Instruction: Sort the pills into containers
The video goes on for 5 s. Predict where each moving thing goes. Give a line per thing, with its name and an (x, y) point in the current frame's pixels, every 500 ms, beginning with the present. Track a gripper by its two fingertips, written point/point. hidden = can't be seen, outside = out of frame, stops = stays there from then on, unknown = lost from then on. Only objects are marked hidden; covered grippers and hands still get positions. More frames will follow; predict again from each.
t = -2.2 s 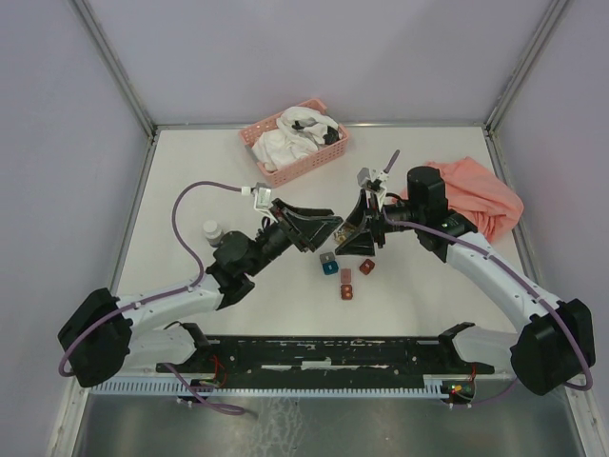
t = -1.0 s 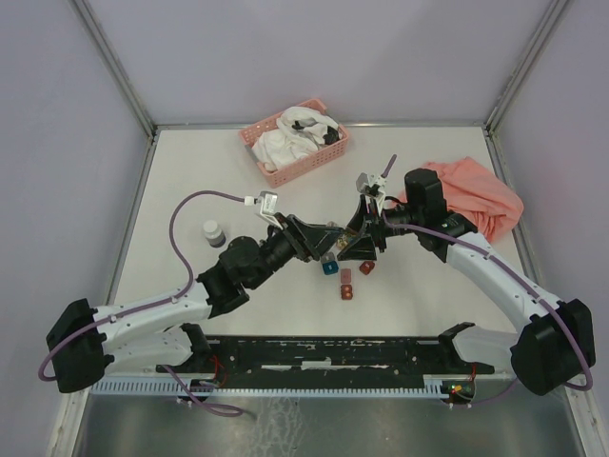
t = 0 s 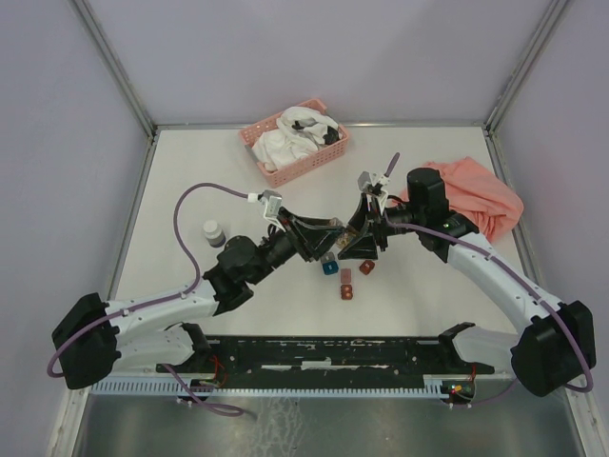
clear bottle of yellow pills: (346, 236) (346, 236) (346, 235) (347, 234) (348, 233) (347, 235) (347, 234) (347, 234) (326, 239) (300, 244) hidden
robot's left gripper: (337, 223)/(346, 229) (319, 223)/(334, 230) (330, 223)/(340, 225) (336, 221)/(342, 225) (331, 214)/(343, 228) (329, 217)/(342, 223) (335, 219)/(345, 223) (339, 220)/(346, 223) (332, 223)/(339, 226) (293, 226)/(304, 227) (248, 228)/(263, 229)

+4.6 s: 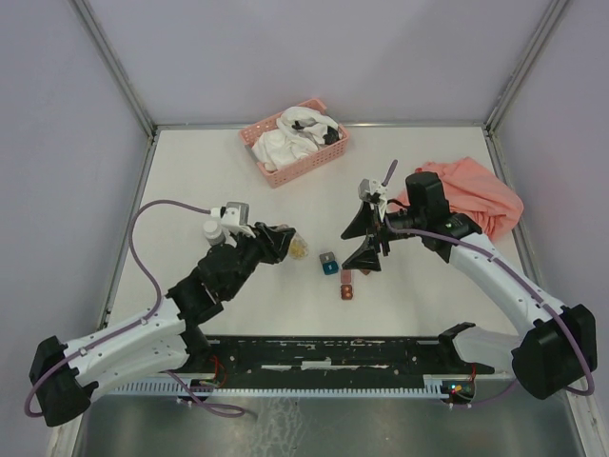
clear bottle of yellow pills: (295, 246) hidden hidden hidden hidden hidden (242, 220) stops
robot's left gripper: (281, 227)/(293, 228) (241, 225)/(256, 226) (228, 215)/(242, 213) (231, 210)/(244, 207) (233, 209)/(246, 207) (231, 209)/(251, 206) (228, 208)/(251, 204) (250, 210)/(270, 213) (272, 226)/(285, 233) (274, 235)/(284, 240) (272, 239)/(281, 247)
robot's right gripper: (342, 264)/(342, 237) (344, 264)/(344, 236) (344, 264)/(344, 237) (344, 264)/(344, 237) (345, 263)/(345, 237) (345, 263)/(345, 236) (345, 263)/(345, 236) (346, 262)/(346, 234) (344, 260)/(347, 236) (347, 256)/(352, 236) (349, 260)/(353, 245)

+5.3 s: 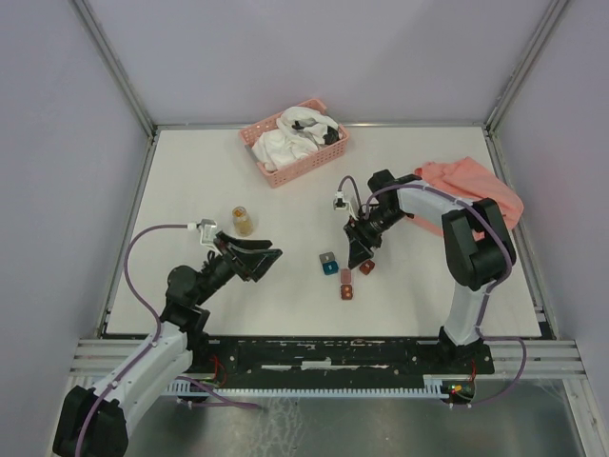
red pill box with hinged lid: (346, 285) (346, 285) (346, 285) (346, 286) (345, 287) (344, 286) (345, 277) (346, 272) (346, 268) (344, 261) (344, 259)
robot's left gripper: (271, 242)/(280, 250) (271, 242)/(280, 251) (271, 242)/(280, 251) (271, 242)/(280, 251) (271, 242)/(280, 251) (271, 242)/(280, 251) (272, 243)/(280, 251) (277, 247)/(285, 254) (288, 255)/(296, 262) (290, 248)/(299, 261) (295, 251)/(305, 260)
robot's right gripper: (349, 267)/(353, 257) (347, 272)/(349, 267) (346, 272)/(347, 271) (346, 273)/(347, 271) (345, 273)/(346, 273) (344, 272)/(344, 272) (348, 262)/(348, 262) (350, 259)/(350, 259) (350, 254)/(350, 254) (350, 247)/(350, 247) (349, 246)/(349, 246)

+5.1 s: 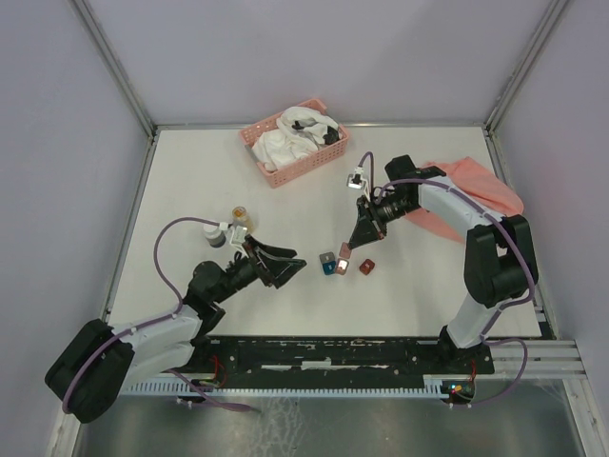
red pill box with hinged lid: (344, 259) (343, 260) (341, 260) (343, 264) (348, 272) (351, 272) (353, 271) (355, 270) (357, 271) (355, 275) (355, 276)
robot's left gripper: (296, 251)/(305, 261) (300, 254)/(308, 263) (304, 250)/(315, 272) (294, 238)/(313, 262) (299, 265)/(312, 274) (306, 277)/(317, 283) (315, 280)/(326, 284) (318, 278)/(329, 281) (318, 278)/(330, 282) (316, 276)/(328, 279) (313, 275)/(325, 278)
robot's right gripper: (349, 246)/(349, 246) (349, 247)/(349, 247) (348, 246)/(348, 246) (349, 247)/(349, 247) (352, 259)/(352, 259) (356, 260)/(356, 260) (357, 257)/(357, 257) (359, 259)/(359, 259) (359, 259)/(359, 259) (358, 265)/(358, 265) (358, 267)/(358, 267)

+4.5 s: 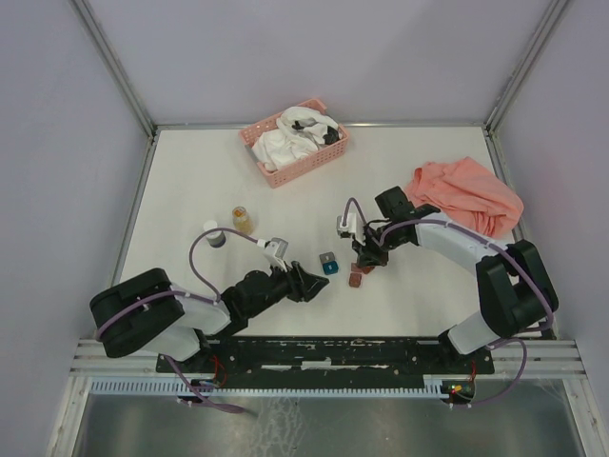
red pill box with hinged lid: (355, 275) (356, 276) (356, 276) (356, 278) (356, 282) (357, 286) stops
robot's left gripper: (316, 276)/(328, 279) (313, 275)/(325, 278) (312, 275)/(324, 278) (312, 275)/(324, 278) (312, 275)/(324, 278) (312, 277)/(325, 280) (332, 294)/(337, 297) (345, 307)/(345, 307) (351, 304)/(351, 304) (352, 299)/(352, 299) (352, 296)/(352, 296)
robot's right gripper: (358, 265)/(358, 265) (358, 267)/(358, 267) (356, 268)/(356, 266) (357, 270)/(356, 267) (360, 278)/(358, 272) (361, 285)/(358, 276) (362, 287)/(358, 277) (362, 287)/(358, 277) (363, 288)/(359, 277) stops

